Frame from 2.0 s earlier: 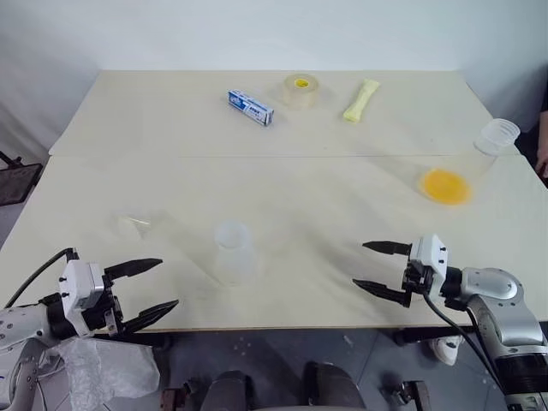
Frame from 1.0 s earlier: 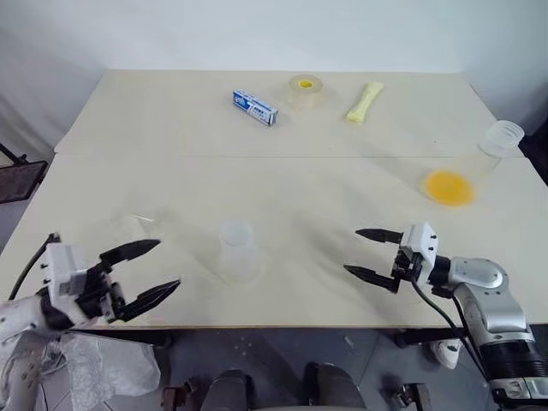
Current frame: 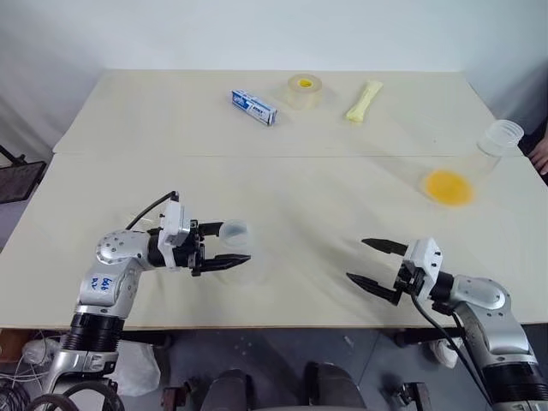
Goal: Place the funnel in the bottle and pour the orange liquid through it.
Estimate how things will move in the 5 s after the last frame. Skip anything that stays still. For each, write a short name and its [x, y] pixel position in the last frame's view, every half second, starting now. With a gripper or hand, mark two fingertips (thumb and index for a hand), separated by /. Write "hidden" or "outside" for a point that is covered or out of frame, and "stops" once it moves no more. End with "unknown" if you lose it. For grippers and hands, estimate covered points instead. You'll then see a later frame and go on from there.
translucent conical flask: [239, 254] [276, 199] [312, 199] stops
clear plastic funnel: [134, 224] hidden [142, 216] [142, 216] [141, 216] [143, 216] [139, 217] [139, 218] [138, 218] [134, 188] [199, 115]
clear plastic carafe: [471, 169] [483, 172] stops
left gripper: [238, 227]/[252, 257] [277, 178]/[289, 203] [317, 177]/[327, 199] [317, 176]/[323, 212] [246, 156]/[260, 193] [112, 224]/[144, 248] [101, 206]/[141, 225] [118, 199]/[151, 212] [133, 204]/[140, 207] [137, 178]/[143, 181] [201, 108]/[206, 110]
right gripper: [360, 241]/[346, 273] [366, 232]/[348, 265] [383, 211]/[359, 242] [384, 211]/[358, 242] [386, 204]/[360, 235] [384, 207]/[363, 240] [381, 210]/[362, 242] [381, 212]/[361, 243] [383, 217]/[362, 248] [384, 212]/[362, 243] [387, 201]/[364, 233]
human hand: [528, 156]/[532, 164] outside outside outside outside outside [541, 162]/[545, 170] [541, 163]/[546, 172] [542, 163]/[546, 170] outside outside

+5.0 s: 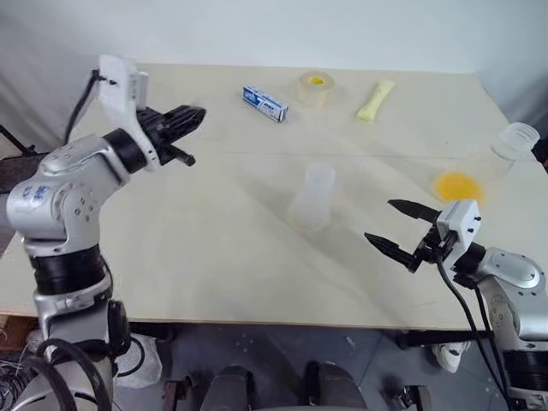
translucent conical flask: [313, 198] [309, 197] [311, 197] [310, 198] [310, 198] [310, 198] [313, 199] [310, 198] [307, 197] [304, 197] [301, 198]
clear plastic funnel: [199, 115] [296, 127] [305, 136] [306, 151] [311, 163] [315, 164] [320, 165] [318, 164] [315, 164] [311, 163] [308, 163]
clear plastic carafe: [483, 169] [478, 167] [481, 168] [481, 168] [481, 168] [481, 168] [484, 169] [480, 168] [476, 167] [471, 165] [467, 163]
left gripper: [201, 108]/[206, 110] [294, 122]/[297, 125] [301, 130]/[304, 133] [302, 145]/[305, 149] [307, 158]/[311, 162] [275, 141]/[286, 155] [243, 133]/[259, 158] [234, 168]/[243, 208] [223, 172]/[233, 215] [219, 178]/[231, 220] [218, 179]/[231, 222]
right gripper: [387, 201]/[364, 233] [390, 199]/[365, 231] [391, 197]/[363, 230] [392, 198]/[363, 230] [392, 198]/[362, 230] [424, 201]/[386, 228] [464, 205]/[417, 226] [520, 205]/[467, 208] [521, 176]/[472, 176] [521, 151]/[475, 149] [514, 139]/[470, 138]

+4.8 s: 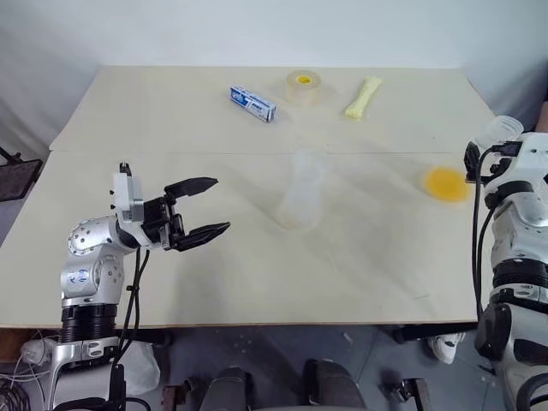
clear plastic carafe: [469, 164] [465, 163] [470, 158] [410, 137] [377, 127] [385, 108] [381, 104] [376, 99] [374, 98] [374, 94] [375, 89]
left gripper: [218, 181]/[230, 223] [218, 177]/[231, 221] [218, 177]/[231, 221] [221, 167]/[233, 209] [226, 162]/[235, 204] [240, 162]/[247, 202] [241, 161]/[248, 202] [242, 161]/[248, 203] [240, 162]/[246, 204] [238, 165]/[246, 205] [235, 168]/[243, 208]
right gripper: [516, 142]/[471, 141] [510, 134]/[467, 134] [509, 130]/[473, 129] [442, 98]/[397, 115] [378, 86]/[346, 119] [351, 86]/[335, 127] [342, 95]/[331, 133] [334, 104]/[328, 140] [330, 111]/[327, 145] [329, 109]/[327, 144] [328, 106]/[328, 140]
human hand: outside [536, 161]/[542, 169] [536, 161]/[542, 169] [529, 155]/[534, 163] [524, 152]/[529, 161] stops

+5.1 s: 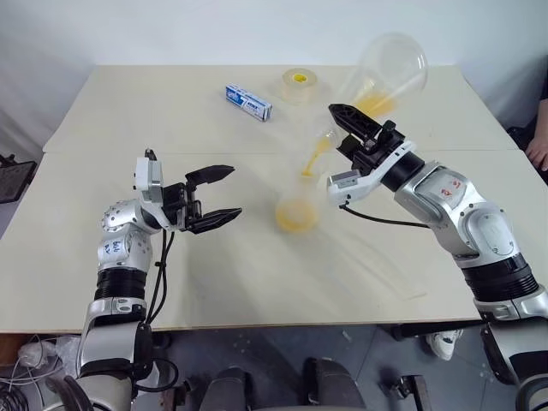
clear plastic carafe: [375, 88] [375, 86] [376, 82] [370, 79] [363, 77] [374, 90] [396, 111] [417, 133] [431, 163] [433, 171] [437, 172]
left gripper: [235, 169]/[242, 209] [235, 169]/[242, 208] [235, 168]/[242, 208] [234, 168]/[242, 207] [233, 166]/[242, 206] [232, 164]/[243, 202] [231, 160]/[243, 197] [231, 156]/[244, 193] [233, 154]/[249, 186] [229, 155]/[246, 182] [224, 178]/[240, 203]
right gripper: [328, 105]/[328, 140] [328, 105]/[328, 139] [328, 102]/[329, 136] [323, 103]/[325, 137] [318, 107]/[322, 139] [344, 107]/[340, 134] [390, 105]/[371, 124] [436, 103]/[402, 114] [469, 131]/[435, 133] [498, 112]/[449, 113] [436, 119]/[396, 143]

